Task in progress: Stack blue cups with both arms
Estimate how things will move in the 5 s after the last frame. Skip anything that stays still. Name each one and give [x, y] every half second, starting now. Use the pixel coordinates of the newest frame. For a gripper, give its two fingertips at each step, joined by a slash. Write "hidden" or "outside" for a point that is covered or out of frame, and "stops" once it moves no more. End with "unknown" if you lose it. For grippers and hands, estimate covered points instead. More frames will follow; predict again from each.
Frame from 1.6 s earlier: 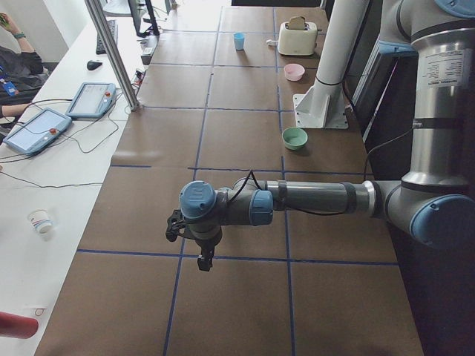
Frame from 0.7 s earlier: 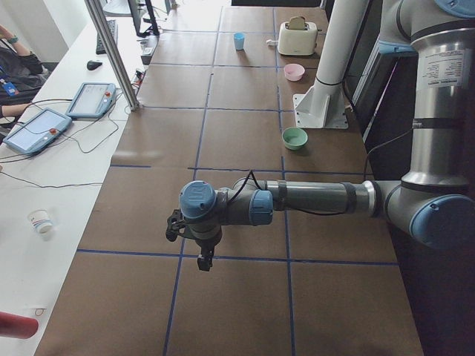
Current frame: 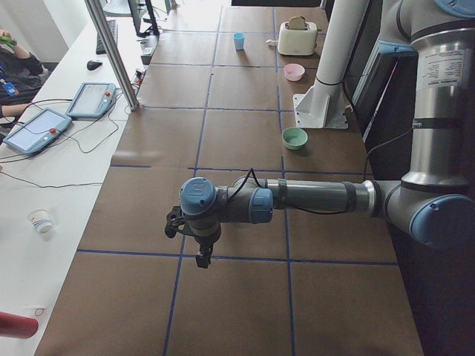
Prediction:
light blue cup: hidden hidden [226, 201] [226, 201] [226, 201] [225, 201] [225, 197] [227, 184] [229, 164] [231, 130] [234, 100]
robot's left gripper: [209, 262]/[216, 235] [208, 239]/[213, 214] [218, 219]/[220, 196] [224, 219]/[224, 198] [227, 218]/[227, 197] [227, 218]/[228, 199] [227, 214]/[228, 201] [229, 200]/[229, 199] [222, 166]/[222, 165] [231, 119]/[231, 119] [237, 103]/[237, 103]

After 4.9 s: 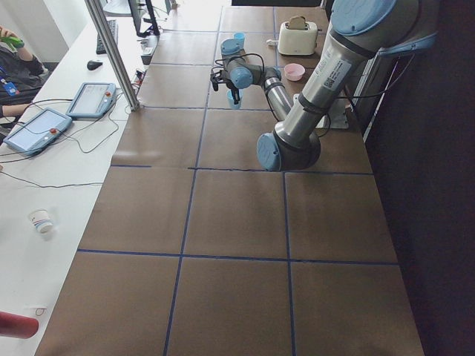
light blue cup: [239, 42] [239, 42] [239, 42] [239, 42] [239, 42] hidden hidden hidden hidden hidden [226, 36]
robot's left gripper: [237, 103]/[237, 103] [238, 105]/[238, 105] [238, 106]/[238, 104] [239, 105]/[236, 92] [239, 105]/[236, 91] [243, 108]/[241, 93] [247, 111]/[244, 95] [247, 112]/[245, 96] [248, 111]/[245, 95] [248, 111]/[246, 95] [247, 123]/[246, 107]
robot's right gripper: [232, 0]/outside outside outside outside [231, 1]/outside [233, 17]/[234, 12] [235, 31]/[236, 27] [237, 37]/[238, 32] [237, 38]/[237, 35] [236, 36]/[236, 36] [228, 33]/[228, 33]

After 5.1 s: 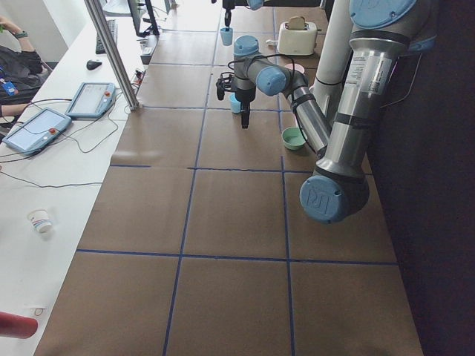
light blue cup: [226, 36] [226, 49] [226, 62] [230, 73] [236, 83] hidden hidden hidden hidden hidden [236, 100]
robot's left gripper: [245, 127]/[245, 111] [235, 156]/[239, 140] [227, 172]/[233, 155] [226, 175]/[231, 158] [225, 176]/[230, 159] [224, 177]/[230, 160] [224, 177]/[230, 160] [225, 177]/[230, 160] [223, 178]/[229, 160] [218, 190]/[224, 171] [209, 232]/[217, 208]
robot's right gripper: [226, 32]/[226, 32] [217, 35]/[217, 35] [222, 57]/[222, 57] [228, 69]/[228, 68] [234, 78]/[235, 78] [237, 82]/[237, 82] [236, 83]/[237, 79] [234, 79]/[237, 71] [228, 56]/[230, 47] [223, 35]/[222, 27] [224, 17]/[221, 9]

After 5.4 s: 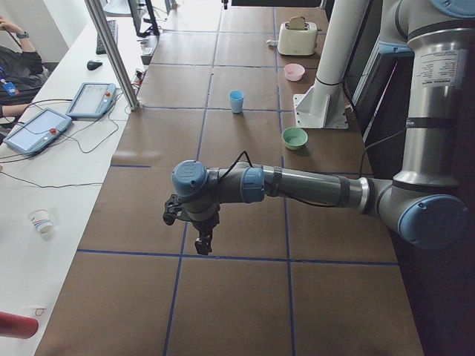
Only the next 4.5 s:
robot's left gripper: [210, 250]/[217, 224] [212, 258]/[219, 231] [213, 259]/[220, 233] [213, 259]/[220, 232] [213, 259]/[220, 233] [214, 261]/[221, 234] [218, 266]/[225, 239] stops
robot's right gripper: [224, 8]/[222, 2] [226, 5]/outside [236, 5]/[235, 0] [237, 3]/outside stops

